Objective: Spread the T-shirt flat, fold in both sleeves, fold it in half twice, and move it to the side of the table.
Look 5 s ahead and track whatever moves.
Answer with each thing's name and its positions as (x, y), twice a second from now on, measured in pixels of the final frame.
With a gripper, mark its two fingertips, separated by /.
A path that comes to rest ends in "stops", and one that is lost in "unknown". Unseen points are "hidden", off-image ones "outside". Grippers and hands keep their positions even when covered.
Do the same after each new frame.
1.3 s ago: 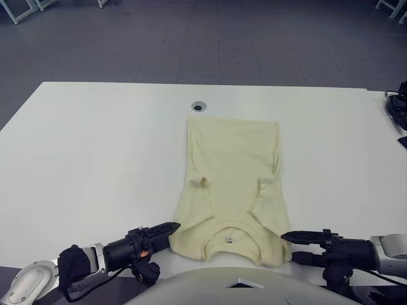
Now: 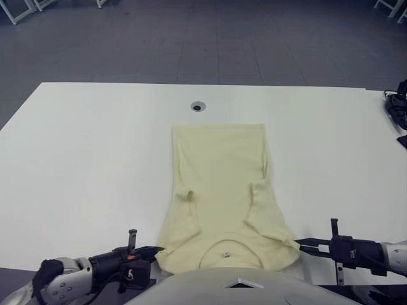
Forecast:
pale yellow T-shirt: (225, 203) (224, 194) (223, 185) (223, 177) (223, 175) (223, 173) (235, 172) (257, 189) (230, 201) stops
left gripper: (165, 248)/(162, 251) (165, 211)/(163, 214) (165, 174)/(164, 177) (166, 142)/(166, 147) (171, 133)/(173, 140) (155, 116)/(169, 130) (125, 81)/(159, 104) (121, 87)/(162, 107) (134, 95)/(173, 118) (136, 122)/(164, 148) (170, 187)/(169, 210)
right gripper: (294, 241)/(297, 247) (289, 203)/(290, 209) (284, 165)/(284, 171) (281, 133)/(278, 139) (283, 123)/(278, 131) (265, 121)/(258, 140) (259, 125)/(261, 156) (278, 164)/(288, 198) (238, 182)/(246, 219) (253, 159)/(253, 200) (269, 211)/(277, 251)

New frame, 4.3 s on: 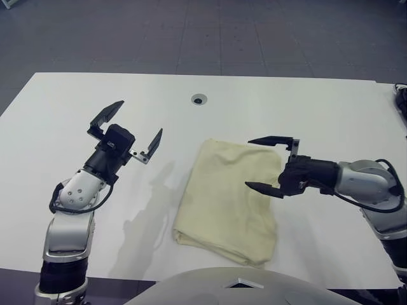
pale yellow T-shirt: (230, 201) (230, 201) (230, 201) (230, 201) (221, 211) (216, 223) (221, 217) (217, 199) (212, 190) (211, 189) (207, 180)
left gripper: (124, 100)/(162, 128) (159, 165)/(167, 189) (184, 213)/(176, 232) (185, 227)/(180, 236) (181, 252)/(178, 258) (173, 273)/(171, 276) (172, 247)/(170, 254) (172, 187)/(171, 193) (172, 159)/(173, 165) (145, 146)/(159, 155) (108, 115)/(146, 124)
right gripper: (247, 142)/(245, 182) (264, 194)/(269, 234) (261, 227)/(270, 263) (247, 240)/(259, 264) (249, 255)/(254, 265) (261, 253)/(265, 262) (267, 218)/(269, 228) (251, 172)/(252, 179) (249, 150)/(247, 159) (234, 143)/(229, 166) (196, 145)/(203, 175)

